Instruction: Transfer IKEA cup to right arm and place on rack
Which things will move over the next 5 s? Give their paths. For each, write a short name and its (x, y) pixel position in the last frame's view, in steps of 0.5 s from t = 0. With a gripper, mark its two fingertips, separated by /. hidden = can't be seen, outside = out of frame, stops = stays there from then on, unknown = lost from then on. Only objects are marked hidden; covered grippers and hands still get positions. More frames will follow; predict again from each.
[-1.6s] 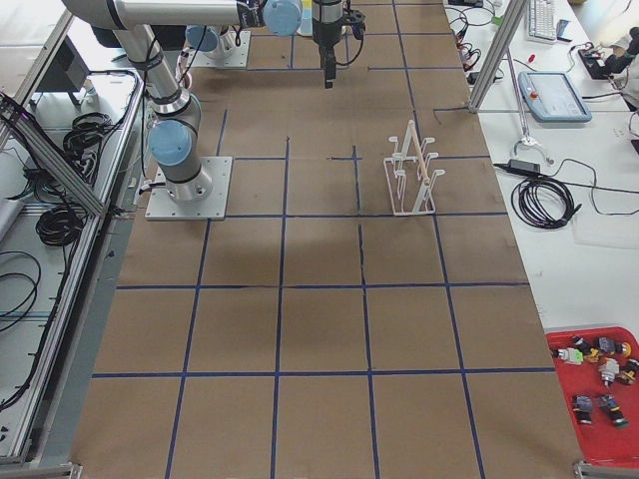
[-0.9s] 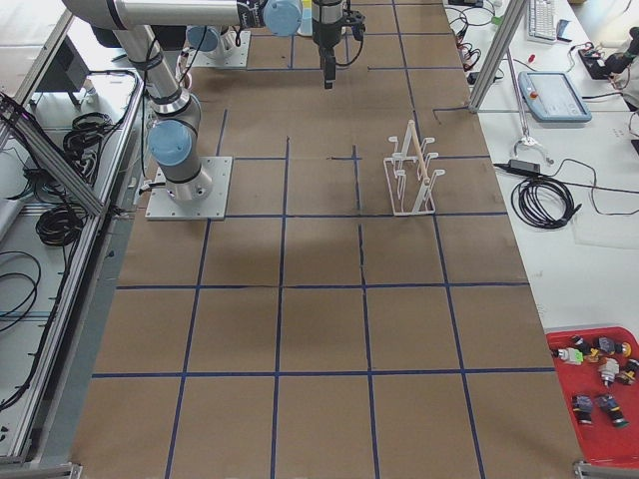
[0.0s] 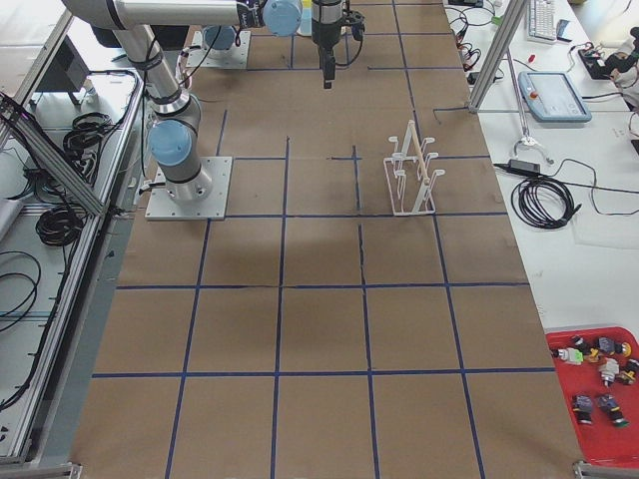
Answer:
robot's left gripper: outside outside (334, 6)/(333, 17) (333, 15)/(333, 26) (332, 18)/(332, 29) (334, 20)/(334, 28) (334, 24)/(334, 25) (337, 4)/(337, 4) outside outside outside
robot's right gripper: (324, 70)/(328, 88) (324, 70)/(328, 88) (324, 70)/(328, 89) (324, 70)/(328, 89) (324, 70)/(328, 89) (324, 70)/(328, 89) (323, 72)/(326, 90) (323, 72)/(326, 90) (324, 71)/(327, 90) (328, 63)/(332, 83) (338, 48)/(340, 71)

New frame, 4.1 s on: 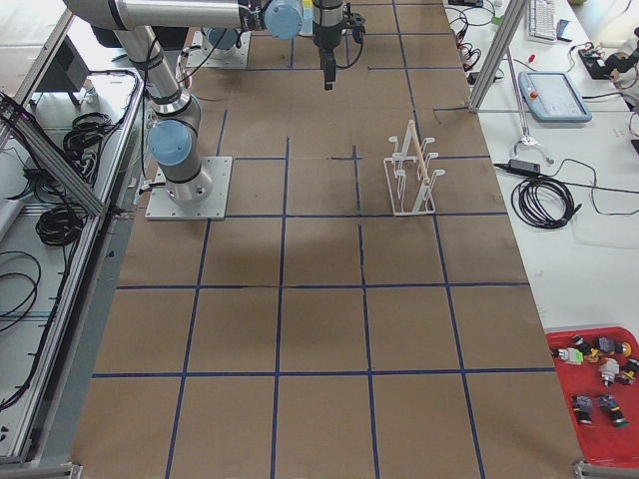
white cup: hidden hidden hidden (386, 6) (380, 20) (374, 33) (369, 39) (366, 42) stops
robot's left gripper: outside outside outside (381, 10)/(381, 10) (370, 31)/(369, 31) (368, 36)/(367, 36) (361, 43)/(360, 43) stops
robot's right gripper: (324, 70)/(328, 89) (331, 59)/(335, 80) (341, 43)/(342, 67) (353, 24)/(351, 53) (355, 15)/(353, 47) (352, 22)/(346, 53) (358, 36)/(347, 64) (373, 60)/(359, 86) (373, 51)/(361, 77) stops

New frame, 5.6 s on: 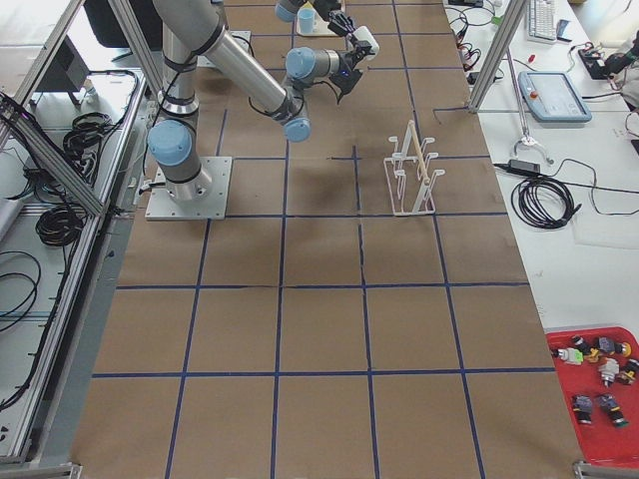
white cup: (365, 43) (365, 43) (365, 43) (365, 43) (365, 43) (365, 43) (365, 43) (367, 43) (370, 43) (385, 53) (404, 68)
robot's left gripper: (359, 44)/(359, 44) (359, 44)/(359, 44) (359, 44)/(359, 45) (359, 45)/(358, 45) (359, 44)/(358, 45) (359, 44)/(359, 44) (359, 44)/(359, 44) (362, 41)/(359, 42) (364, 34)/(352, 37) (356, 17)/(347, 20) (355, 1)/(351, 5)
robot's right gripper: (374, 54)/(359, 75) (380, 48)/(365, 69) (379, 45)/(363, 66) (379, 43)/(364, 64) (380, 41)/(365, 62) (380, 42)/(365, 62) (378, 44)/(367, 58) (378, 43)/(367, 58) (380, 43)/(370, 58) (395, 44)/(386, 61) (417, 58)/(411, 79)

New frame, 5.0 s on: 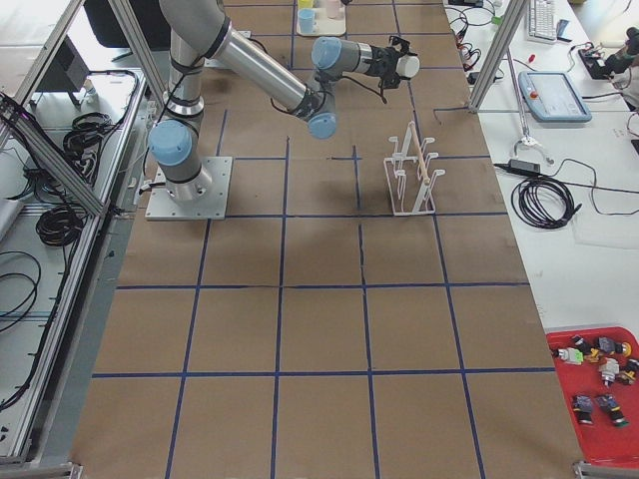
white cup: (404, 68) (418, 84) (430, 97) (438, 103) (445, 110) (444, 119) (441, 124) (438, 129) (433, 140) (427, 152) (427, 152)
robot's left gripper: (355, 1)/(351, 5) outside outside outside outside outside outside outside outside outside/(312, 5) (310, 11)/(310, 21)
robot's right gripper: (417, 58)/(411, 79) (433, 82)/(429, 102) (441, 82)/(439, 101) (449, 88)/(449, 105) (454, 97)/(456, 114) (453, 105)/(454, 122) (449, 115)/(450, 131) (446, 118)/(447, 135) (443, 117)/(445, 139) (445, 108)/(446, 132) (442, 95)/(445, 119)

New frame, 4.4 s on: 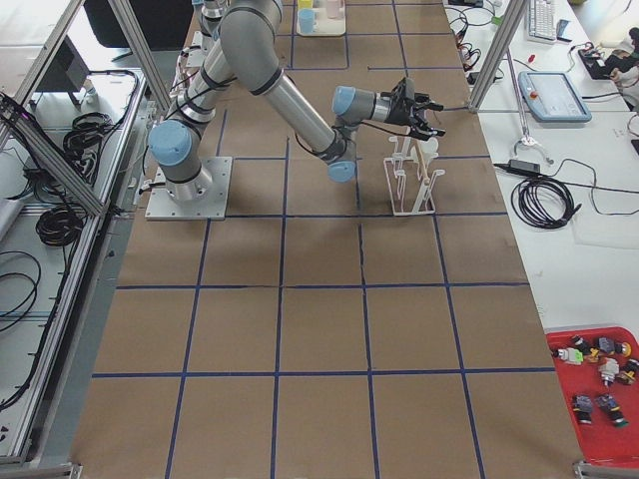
robot's left gripper: outside/(312, 3) (310, 9)/(310, 19) (310, 17)/(310, 28) (309, 18)/(309, 29) (308, 21)/(308, 28) (309, 21)/(309, 22) outside outside outside outside outside
robot's right gripper: (444, 110)/(446, 133) (443, 98)/(446, 121) (429, 64)/(436, 87) (416, 40)/(427, 62) (406, 24)/(416, 51) (404, 19)/(407, 49) (402, 18)/(399, 47) (400, 16)/(395, 45) (400, 16)/(394, 45) (401, 19)/(395, 48) (401, 21)/(395, 50)

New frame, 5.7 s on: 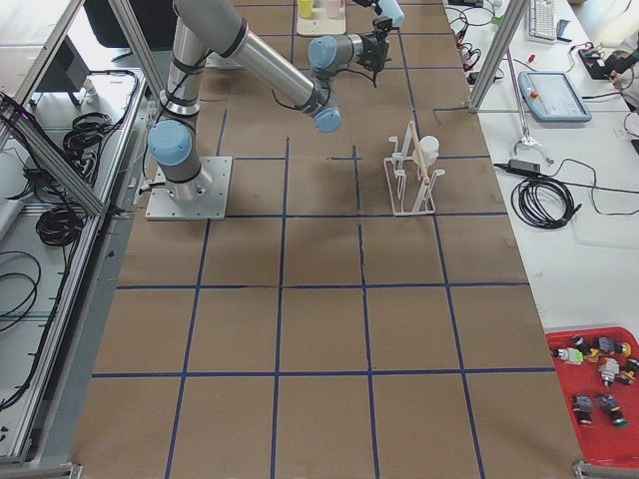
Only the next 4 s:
robot's right gripper: (398, 30)/(391, 58) (398, 33)/(387, 58) (399, 32)/(387, 56) (406, 29)/(393, 53) (405, 24)/(393, 48) (401, 22)/(389, 46) stops

